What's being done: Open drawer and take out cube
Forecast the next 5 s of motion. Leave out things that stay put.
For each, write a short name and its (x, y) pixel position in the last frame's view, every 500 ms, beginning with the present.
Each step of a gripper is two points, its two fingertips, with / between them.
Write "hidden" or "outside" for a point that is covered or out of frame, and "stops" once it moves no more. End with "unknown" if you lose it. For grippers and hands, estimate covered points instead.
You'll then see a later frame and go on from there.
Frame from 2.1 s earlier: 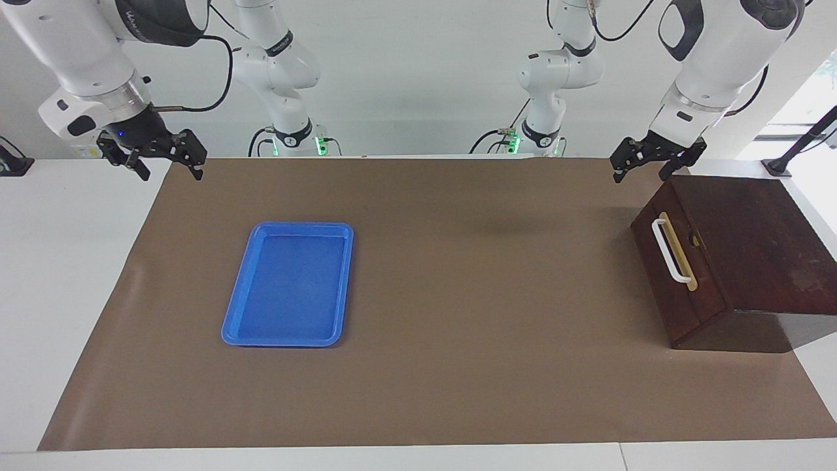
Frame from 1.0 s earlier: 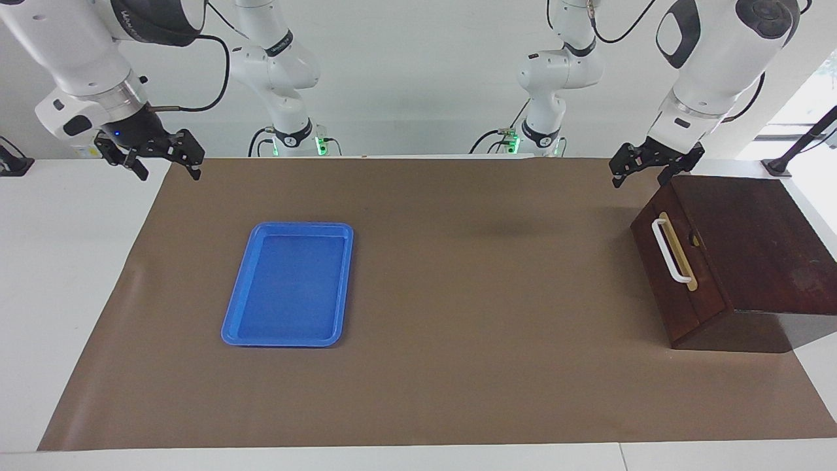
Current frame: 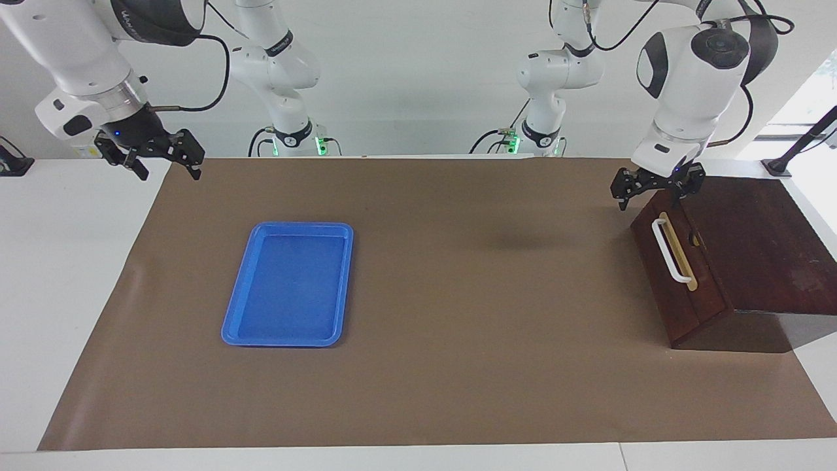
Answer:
yellow cube: hidden hidden hidden hidden hidden hidden hidden (687, 243) (672, 243) (663, 243) (653, 243)
wooden drawer with white handle: (722, 253) (722, 253) (722, 253) (722, 253) (722, 253) (722, 253) (720, 253) (705, 253) (689, 253) (680, 253) (670, 253)
robot's left gripper: (625, 207)/(671, 203) (630, 243)/(676, 239) (629, 255)/(673, 252) (638, 257)/(682, 252) (639, 260)/(682, 254) (636, 263)/(678, 257) (628, 265)/(670, 259) (612, 265)/(654, 260) (598, 264)/(640, 260) (591, 264)/(632, 259) (577, 261)/(618, 258)

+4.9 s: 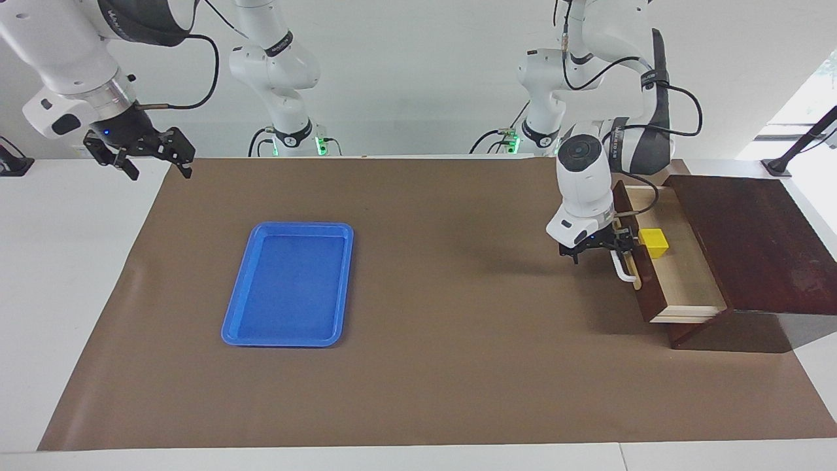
robot's left gripper: (579, 262)/(620, 258) (576, 260)/(617, 257) (573, 258)/(615, 255) (578, 249)/(622, 243) (629, 239)/(669, 225) (657, 247)/(674, 220) (685, 256)/(677, 222) (678, 257)/(663, 223) (670, 254)/(654, 221) (665, 254)/(651, 220) (662, 256)/(648, 224)
robot's right gripper: (137, 176)/(186, 175) (137, 176)/(186, 175) (134, 176)/(183, 175) (132, 176)/(182, 175) (132, 177)/(181, 175) (135, 178)/(184, 176) (138, 178)/(187, 176) (161, 179)/(207, 181) (207, 176)/(247, 184) (259, 174)/(290, 190) (326, 189)/(348, 211)

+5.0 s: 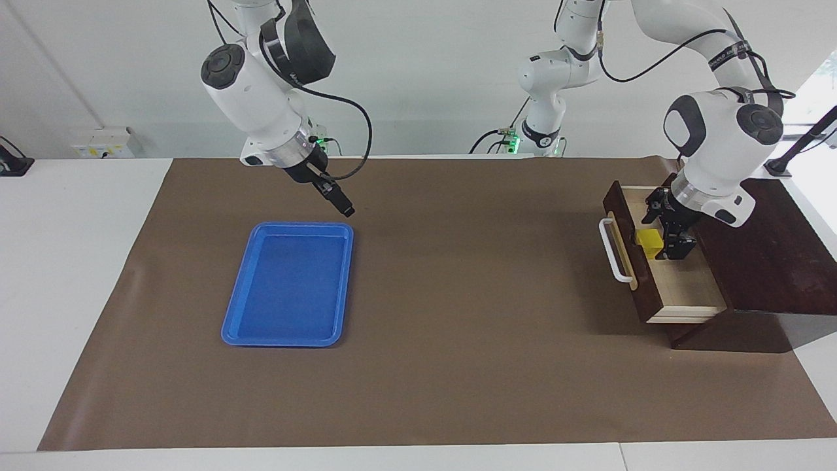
yellow cube: (650, 243) (650, 243) (650, 243) (649, 242) (648, 239) (651, 231) (614, 229) (531, 234) (510, 235) stops
robot's left gripper: (662, 257)/(648, 224) (669, 256)/(654, 224) (664, 256)/(650, 224) (660, 254)/(648, 228) (655, 250)/(647, 232) (668, 246)/(658, 228) (629, 242)/(621, 220) (545, 246)/(539, 225) (524, 248)/(517, 227) stops
robot's right gripper: (329, 190)/(349, 213) (339, 193)/(358, 217) (338, 193)/(356, 218) (336, 195)/(353, 219) (334, 195)/(350, 220) (335, 195)/(352, 220) (334, 196)/(350, 221) (355, 198)/(366, 224) (402, 205)/(411, 232) (434, 195)/(447, 222) (451, 191)/(464, 220)

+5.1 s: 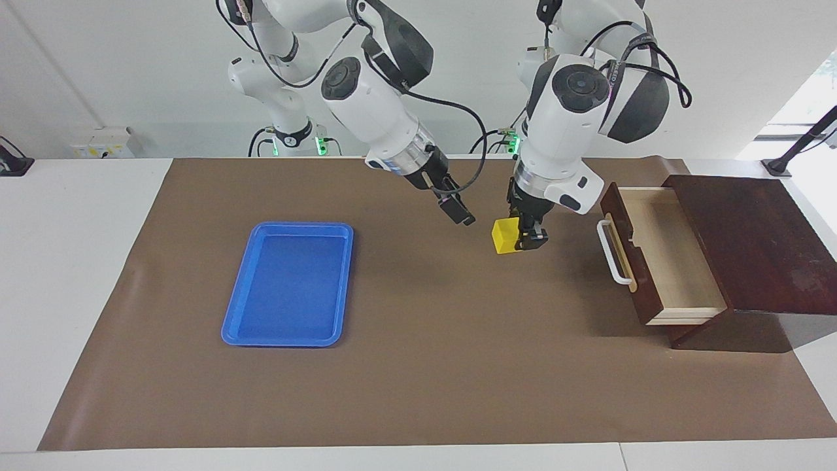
yellow cube: (506, 235) (506, 235) (505, 235) (501, 235) (501, 235) (501, 235) (499, 234) (498, 234) (498, 234) (498, 235) (485, 247)
robot's right gripper: (456, 192)/(470, 221) (465, 197)/(479, 227) (481, 218)/(495, 249) (492, 209)/(507, 239) (487, 214)/(501, 245) (487, 215)/(501, 246) (492, 224)/(500, 244) stops

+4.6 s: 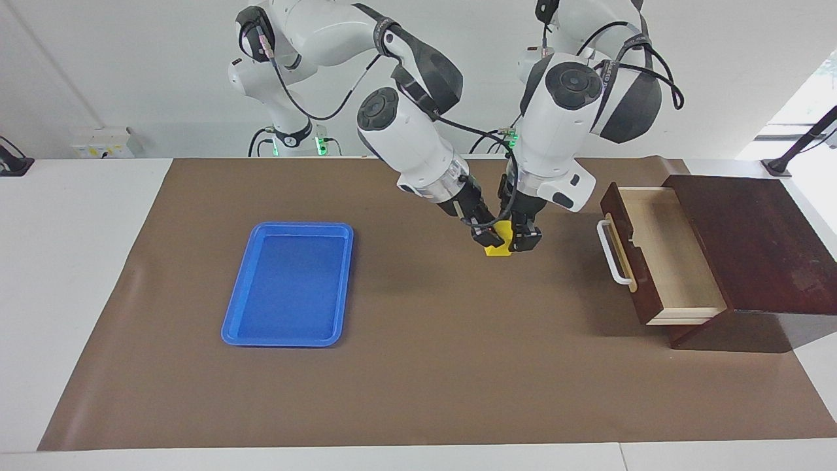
yellow cube: (498, 238) (480, 251) (444, 268) (357, 291) (298, 298) (283, 297) (269, 295) (263, 294) stops
wooden drawer with white handle: (666, 254) (666, 254) (666, 254) (666, 254) (666, 254) (666, 254) (666, 254) (666, 254) (674, 253) (704, 253) (723, 252)
robot's left gripper: (515, 249)/(505, 221) (518, 252)/(504, 216) (523, 254)/(509, 217) (577, 268)/(564, 230) (604, 279)/(594, 241) (616, 287)/(607, 252) (629, 281)/(620, 249) (630, 280)/(621, 248) (635, 279)/(626, 247) (675, 276)/(665, 244) (694, 272)/(683, 241)
robot's right gripper: (492, 224)/(499, 244) (491, 225)/(498, 244) (437, 255)/(437, 278) (346, 278)/(341, 303) (290, 286)/(286, 308) (281, 286)/(279, 307) (264, 284)/(263, 303) (256, 284)/(256, 303) (255, 284)/(255, 303) (250, 277)/(249, 309) (220, 254)/(225, 285)

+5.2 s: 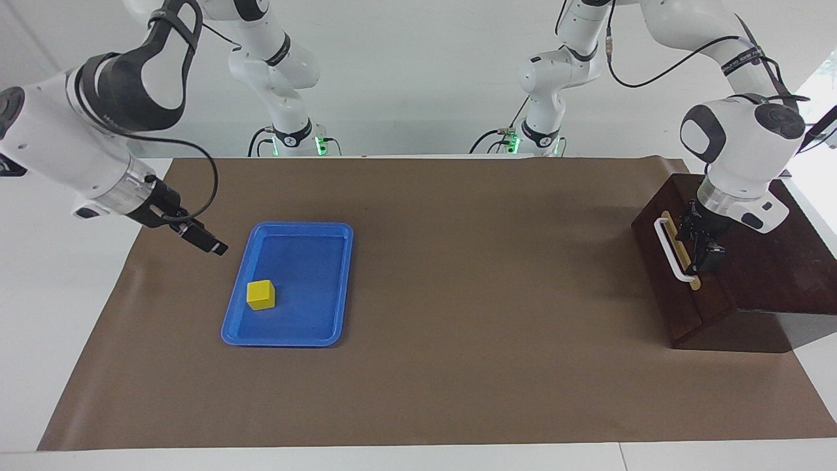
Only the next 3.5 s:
robot's left gripper: (693, 271)/(683, 240) (653, 263)/(652, 232) (639, 232)/(660, 208) (651, 215)/(684, 198) (632, 210)/(667, 197) (623, 203)/(664, 197) (615, 193)/(658, 189) (616, 192)/(659, 189)
robot's right gripper: (201, 230)/(224, 250) (165, 195)/(215, 195) (161, 168)/(212, 161) (161, 178)/(210, 173) stops

